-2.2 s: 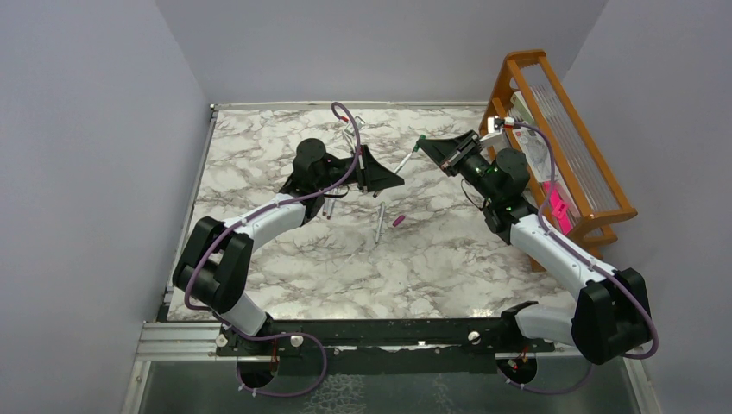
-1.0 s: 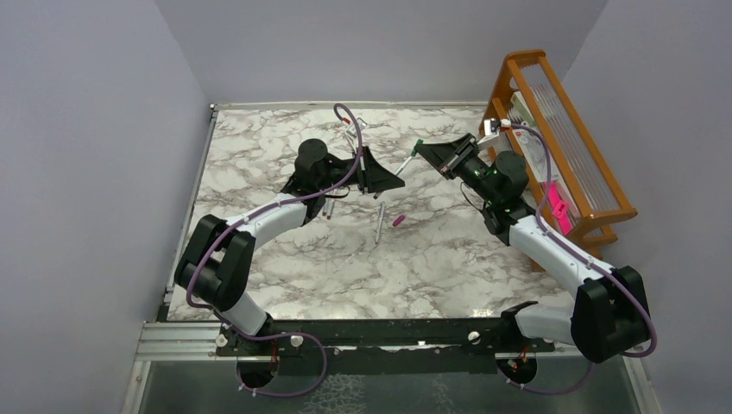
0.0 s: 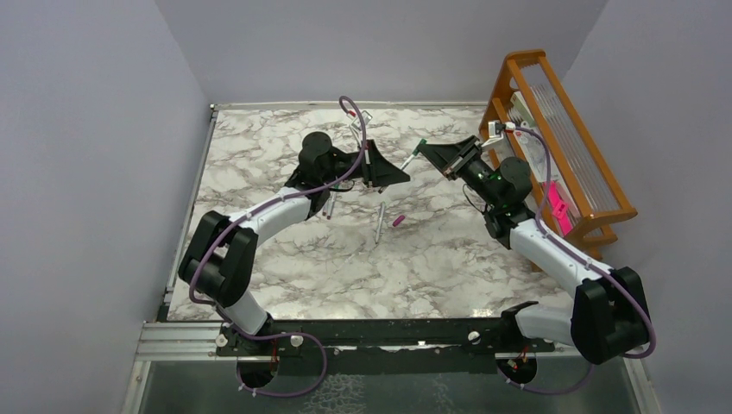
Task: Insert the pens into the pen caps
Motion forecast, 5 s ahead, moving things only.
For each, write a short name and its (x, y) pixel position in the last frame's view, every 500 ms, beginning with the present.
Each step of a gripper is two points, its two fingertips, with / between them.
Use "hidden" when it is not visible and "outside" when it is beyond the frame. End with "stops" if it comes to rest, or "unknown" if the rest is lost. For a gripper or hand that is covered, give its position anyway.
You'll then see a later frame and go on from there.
white pen with green tip: (399, 169) (403, 163) (407, 156) (408, 152) (405, 156) (399, 164) (386, 169) (353, 178) (340, 200) (341, 213) (341, 213)
green pen cap: (420, 146) (423, 141) (425, 136) (426, 132) (421, 135) (413, 142) (398, 149) (361, 156) hidden hidden (345, 197)
robot's left gripper: (409, 176)/(410, 176) (415, 167)/(415, 167) (418, 163)/(418, 163) (421, 156)/(421, 156) (420, 156)/(420, 156) (411, 171)/(411, 171) (402, 174)/(403, 174) (354, 183)/(356, 183) (342, 210)/(344, 210) (338, 213)/(345, 212) (342, 193)/(349, 193)
robot's right gripper: (419, 147)/(419, 148) (420, 144)/(420, 144) (421, 141)/(421, 141) (423, 135)/(423, 135) (422, 133)/(423, 134) (414, 146)/(415, 148) (410, 168)/(413, 171) (412, 180)/(415, 182) (411, 182)/(414, 185) (411, 184)/(414, 186) (394, 199)/(398, 199)

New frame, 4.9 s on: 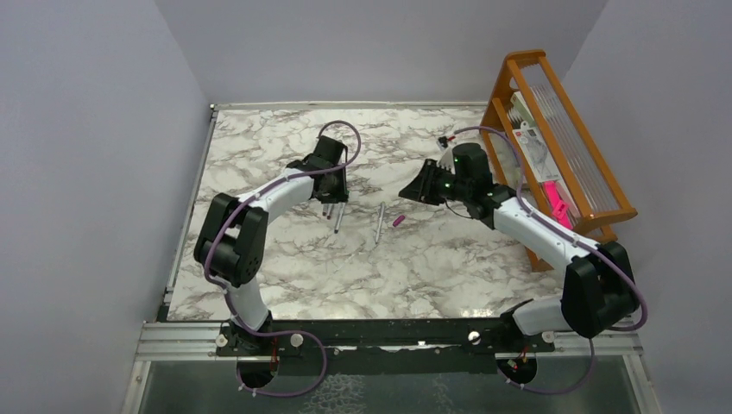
white pen with magenta tip: (380, 223) (380, 223) (380, 223) (380, 223) (382, 223) (384, 218) (376, 196) (376, 190) (377, 188) (382, 190) (386, 192)
robot's left gripper: (340, 202)/(347, 201) (350, 180)/(350, 180) (340, 182)/(344, 182) (331, 180)/(341, 178) (327, 180)/(337, 177) (341, 175)/(351, 171) (369, 176)/(376, 172) (372, 180)/(378, 177) (379, 181)/(380, 180) (385, 182)/(386, 180) (391, 181)/(391, 179)
robot's right gripper: (400, 194)/(404, 195) (380, 227)/(382, 227) (379, 231)/(392, 228) (376, 231)/(389, 228) (381, 229)/(385, 228) (387, 224)/(389, 224) (377, 206)/(379, 205) (375, 201)/(377, 200) (375, 200)/(377, 199) (387, 178)/(397, 175) (397, 182)/(408, 177)

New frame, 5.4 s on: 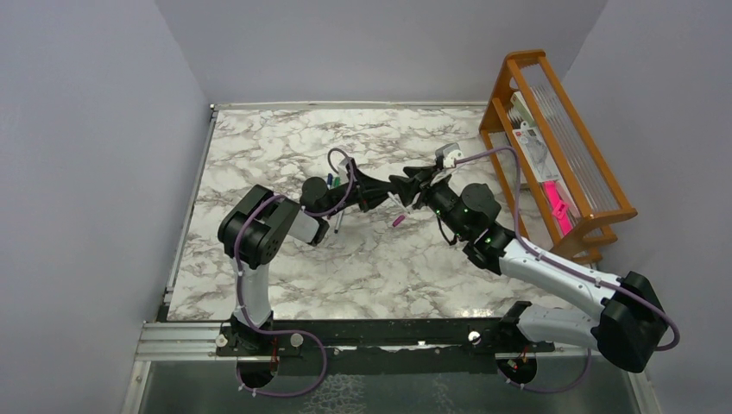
white pen with magenta tip: (389, 193) (387, 183) (387, 173) (385, 168) (387, 166) (389, 166) (392, 164) (398, 164) (398, 162) (389, 181) (386, 187)
robot's left gripper: (397, 187)/(397, 185) (391, 170)/(390, 168) (389, 163)/(388, 161) (387, 156)/(386, 155) (392, 152)/(391, 151) (392, 153)/(391, 151) (394, 151)/(393, 149) (395, 140)/(387, 127) (373, 141)/(368, 132) (375, 155)/(371, 149) (383, 171)/(381, 168)
robot's right gripper: (391, 174)/(404, 167) (392, 183)/(405, 175) (392, 183)/(403, 177) (394, 175)/(396, 174) (390, 175)/(396, 172) (390, 172)/(395, 170) (395, 168)/(397, 167) (400, 164)/(402, 163) (399, 160)/(402, 159) (393, 177)/(395, 175) (389, 187)/(390, 186)

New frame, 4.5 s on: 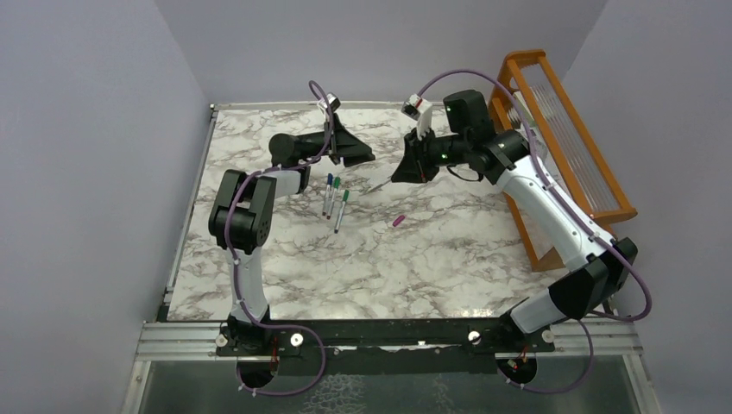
white pen with magenta tip: (389, 181) (386, 187) (382, 185) (378, 183) (378, 181) (379, 166) (368, 147) (346, 143) stops
robot's left gripper: (375, 155)/(371, 149) (383, 172)/(381, 168) (391, 185)/(388, 183) (390, 184)/(388, 183) (389, 183)/(388, 183) (386, 170)/(385, 170) (377, 148)/(377, 148) (344, 134)/(347, 134) (349, 153)/(352, 154) (352, 147)/(355, 148) (352, 148)/(354, 149)
robot's right gripper: (393, 177)/(395, 176) (389, 187)/(390, 186) (392, 177)/(393, 176) (390, 173)/(391, 172) (389, 173)/(391, 172) (411, 150)/(428, 148) (401, 195)/(420, 194) (399, 215)/(415, 218) (387, 211)/(401, 216) (389, 210)/(402, 216) (393, 212)/(406, 218)

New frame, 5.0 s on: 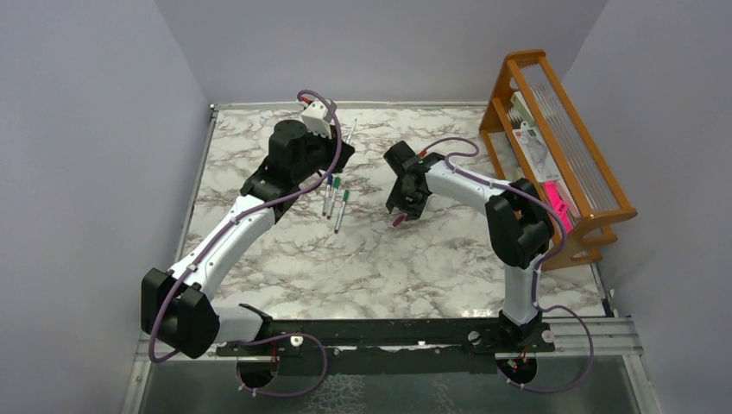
white pen with magenta tip: (348, 143) (348, 146) (360, 153) (379, 154) (387, 154) stops
magenta pen cap: (398, 221) (398, 221) (397, 192) (402, 145) (402, 124) (407, 111) (407, 109) (405, 111) stops
robot's left gripper: (352, 148)/(354, 149) (352, 150)/(354, 151) (364, 155)/(367, 155) (388, 158)/(389, 158) (398, 153)/(399, 153) stops
robot's right gripper: (393, 212)/(406, 218) (396, 218)/(404, 222) (398, 202)/(400, 203) (410, 134)/(411, 134) (399, 123)/(399, 124) (407, 109)/(407, 110) stops

